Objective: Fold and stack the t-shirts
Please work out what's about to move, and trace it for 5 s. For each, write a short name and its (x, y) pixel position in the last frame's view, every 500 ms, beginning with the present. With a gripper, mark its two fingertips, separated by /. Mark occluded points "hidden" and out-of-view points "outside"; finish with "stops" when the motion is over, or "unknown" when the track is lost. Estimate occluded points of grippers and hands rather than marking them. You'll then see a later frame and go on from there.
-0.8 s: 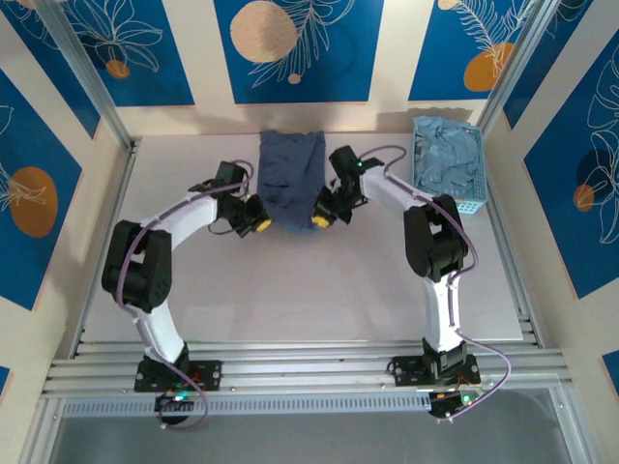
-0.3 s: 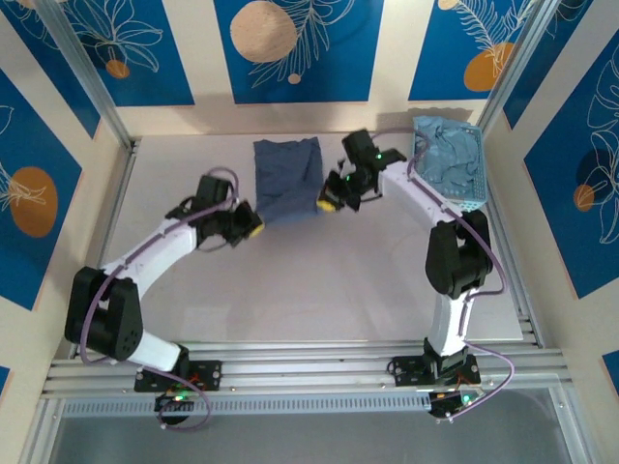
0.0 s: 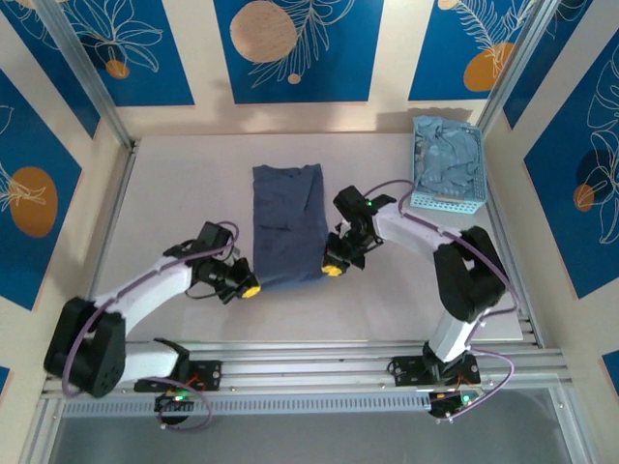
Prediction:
dark blue t-shirt: (289, 228) (300, 250) (301, 246) (303, 230) (297, 225) (297, 225) (297, 225) (291, 218) (222, 189) (196, 171) (190, 168)
robot's left gripper: (258, 289)/(258, 289) (258, 286)/(258, 286) (273, 230)/(273, 230) (273, 203)/(274, 202) (253, 206)/(259, 199) (283, 251)/(293, 237) (315, 263)/(321, 242) (317, 239)/(317, 237) (250, 206)/(250, 206) (206, 196)/(206, 195) (193, 199)/(203, 182)
robot's right gripper: (327, 270)/(328, 271) (334, 289)/(335, 289) (337, 240)/(337, 241) (326, 194)/(331, 200) (333, 177)/(345, 189) (338, 223)/(347, 231) (340, 217)/(353, 232) (348, 220)/(359, 236) (348, 221)/(359, 236) (346, 220)/(357, 235) (345, 200)/(356, 214)

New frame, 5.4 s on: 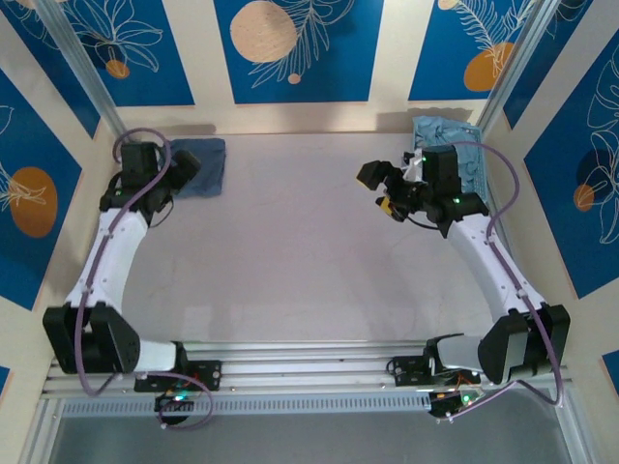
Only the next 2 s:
robot's left gripper: (167, 191)/(191, 165) (149, 245)/(185, 232) (171, 246)/(206, 243) (178, 227)/(211, 226) (178, 223)/(211, 222)
robot's right gripper: (357, 177)/(376, 199) (398, 219)/(427, 236) (398, 225)/(431, 231) (396, 213)/(428, 216) (392, 215)/(423, 215)

